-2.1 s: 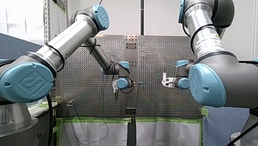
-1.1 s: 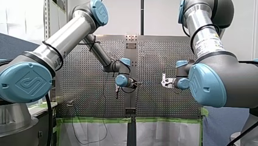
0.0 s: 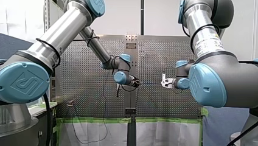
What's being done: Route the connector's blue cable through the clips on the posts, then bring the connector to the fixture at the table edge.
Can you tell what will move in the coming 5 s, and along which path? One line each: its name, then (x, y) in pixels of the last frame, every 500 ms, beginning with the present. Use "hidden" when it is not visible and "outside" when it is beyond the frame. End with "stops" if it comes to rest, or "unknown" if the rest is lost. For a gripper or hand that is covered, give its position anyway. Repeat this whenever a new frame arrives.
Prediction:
robot's left gripper: (138, 83) (139, 83) (139, 83) (139, 83) (137, 80) (135, 73) (133, 67) (128, 61) (120, 62) (115, 72) (111, 78)

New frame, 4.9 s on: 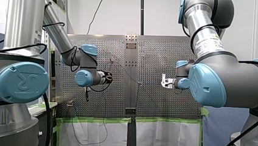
thin blue cable: (106, 98) (105, 98) (105, 96) (104, 92) (106, 88) (106, 87) (107, 86) stops
small cable connector: (163, 84) (163, 84) (165, 77) (167, 68) (172, 59) (176, 57) (180, 59) (184, 61) (185, 63) (186, 63) (186, 65)
robot's left gripper: (111, 78) (110, 75) (106, 78) (105, 78) (105, 78) (104, 79) stops
robot's right gripper: (170, 83) (170, 83) (175, 76) (179, 66) (185, 53) (189, 55) (192, 57) (194, 59) (194, 60) (195, 61) (194, 62)

